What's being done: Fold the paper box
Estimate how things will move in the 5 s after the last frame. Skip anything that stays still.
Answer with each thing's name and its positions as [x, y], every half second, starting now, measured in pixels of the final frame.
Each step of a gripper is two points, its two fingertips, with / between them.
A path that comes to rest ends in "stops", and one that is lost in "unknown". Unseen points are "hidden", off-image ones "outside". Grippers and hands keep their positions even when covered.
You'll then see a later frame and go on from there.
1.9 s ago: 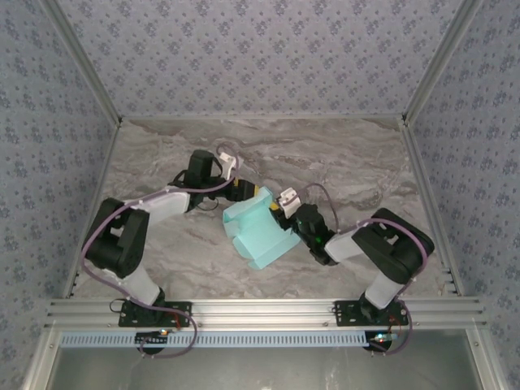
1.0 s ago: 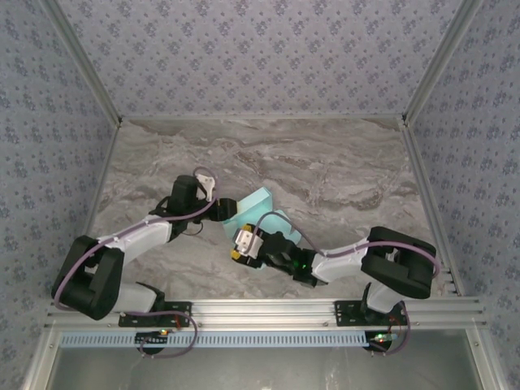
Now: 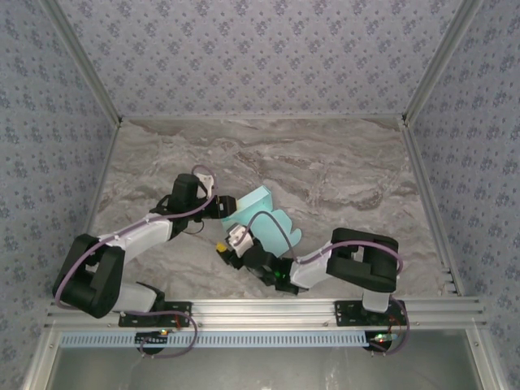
mint green paper box: [260, 225] [260, 225] [260, 225] [260, 225] [260, 225] [260, 224] [260, 223] [262, 220] [263, 216] stops
robot's right gripper: [220, 242]/[235, 229] [222, 227]/[236, 220] [229, 226]/[243, 219] [219, 224]/[240, 215] [227, 222]/[243, 215] [229, 223]/[239, 218] [229, 225]/[237, 219] [231, 224]/[237, 218] [231, 221]/[237, 214] [228, 212]/[235, 206] [229, 217]/[236, 208]

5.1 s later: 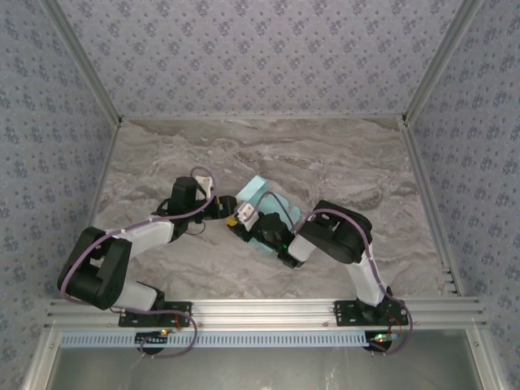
mint green paper box: [264, 214] [258, 212] [255, 210] [253, 210] [253, 210] [251, 211] [251, 208] [252, 203] [255, 202] [259, 202] [264, 202]
robot's left gripper: [229, 206]/[238, 204] [226, 205]/[236, 203] [224, 204]/[233, 201] [223, 208]/[233, 205] [223, 212]/[234, 208] [209, 205]/[223, 200] [179, 200]/[198, 191] [181, 211]/[199, 199] [196, 213]/[215, 204] [195, 205]/[215, 195] [197, 209]/[217, 199]
robot's right gripper: [228, 217]/[236, 208] [223, 220]/[227, 212] [219, 224]/[221, 212] [222, 226]/[223, 222] [225, 234]/[225, 223] [230, 234]/[230, 230] [242, 238]/[241, 236] [265, 236]/[258, 223] [265, 231]/[265, 208] [285, 199]/[301, 209] [287, 208]/[295, 228]

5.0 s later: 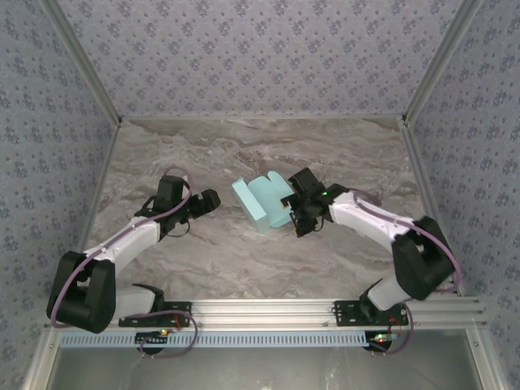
mint green paper box: [264, 202] [264, 202] [263, 203] [263, 205] [260, 204] [259, 196] [268, 195] [273, 206] [275, 215] stops
robot's left gripper: [197, 209]/[217, 199] [198, 212]/[217, 200] [197, 212]/[215, 201] [195, 211]/[213, 199] [197, 214]/[214, 201] [197, 213]/[214, 200] [203, 213]/[220, 202] [212, 219]/[230, 212] [205, 221]/[223, 213] [209, 222]/[227, 215] [216, 227]/[235, 223]
robot's right gripper: [286, 208]/[295, 228] [268, 212]/[275, 227] [265, 221]/[269, 227] [264, 223]/[274, 239] [254, 220]/[258, 231] [261, 225]/[262, 228] [286, 212]/[295, 216] [295, 216]/[306, 217] [296, 231]/[307, 229] [303, 220]/[315, 217] [298, 214]/[306, 212]

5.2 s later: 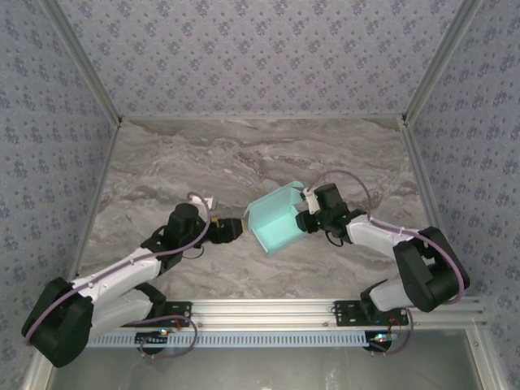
robot's left gripper: [223, 222]/[242, 223] [238, 215]/[256, 227] [246, 207]/[263, 216] [254, 207]/[259, 209] [256, 208]/[257, 208] [255, 207]/[256, 207] [256, 207]/[256, 207] [254, 206]/[254, 206] [251, 203]/[251, 203] [258, 208]/[258, 208] [258, 209]/[259, 209]
robot's right gripper: [299, 219]/[306, 216] [297, 218]/[303, 216] [293, 214]/[301, 210] [291, 212]/[297, 208] [290, 217]/[295, 214] [287, 218]/[296, 211] [289, 217]/[296, 212] [291, 214]/[295, 211] [290, 213]/[294, 208] [292, 219]/[302, 211] [304, 212]/[312, 213]

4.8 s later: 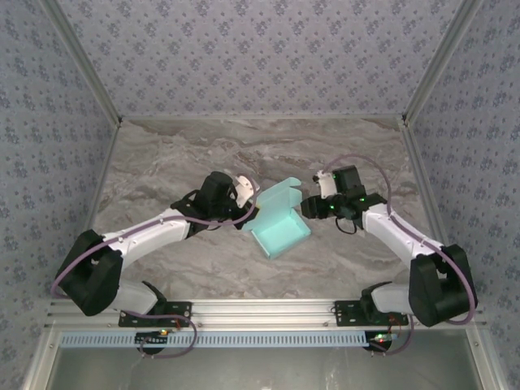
robot's left gripper: [258, 209]/[258, 209] [258, 209]/[259, 209] [259, 209]/[259, 209] [259, 208]/[259, 208] [259, 206]/[259, 206] [257, 203]/[258, 204] [260, 204]/[260, 204] [259, 198]/[261, 202] [246, 192]/[254, 200] [236, 199]/[246, 207] [245, 203]/[248, 206]
robot's right gripper: [301, 208]/[312, 206] [300, 217]/[306, 220] [299, 216]/[303, 219] [295, 215]/[299, 216] [294, 210]/[297, 210] [293, 208]/[298, 207] [298, 219]/[308, 218] [308, 211]/[320, 208] [308, 204]/[321, 199] [303, 209]/[315, 204] [297, 207]/[307, 202]

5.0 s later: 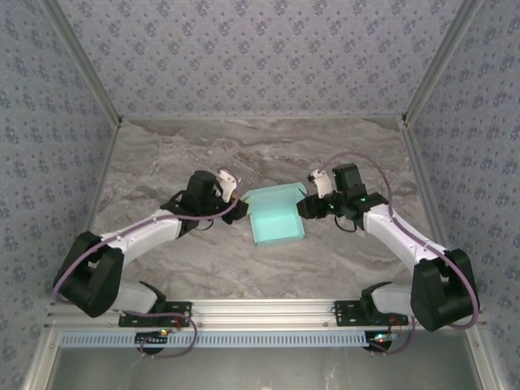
mint green paper box: [276, 213] [273, 210] [274, 210] [272, 209] [272, 209] [272, 212] [272, 215] [271, 218] [268, 217] stops
robot's left gripper: [244, 203]/[248, 206] [246, 199]/[247, 200] [243, 196]/[247, 199] [242, 196]/[246, 199] [245, 197]/[245, 197] [250, 201]/[250, 201] [252, 206]/[252, 206] [247, 208]/[247, 208] [241, 204]/[241, 204] [242, 205]/[242, 205] [237, 210]/[237, 210]
robot's right gripper: [297, 207]/[307, 203] [290, 207]/[298, 204] [300, 201]/[313, 195] [297, 199]/[305, 195] [297, 199]/[298, 199] [298, 207]/[299, 207] [297, 217]/[301, 217] [293, 216]/[298, 218] [284, 212]/[290, 213] [285, 219]/[294, 222] [296, 225]/[310, 228]

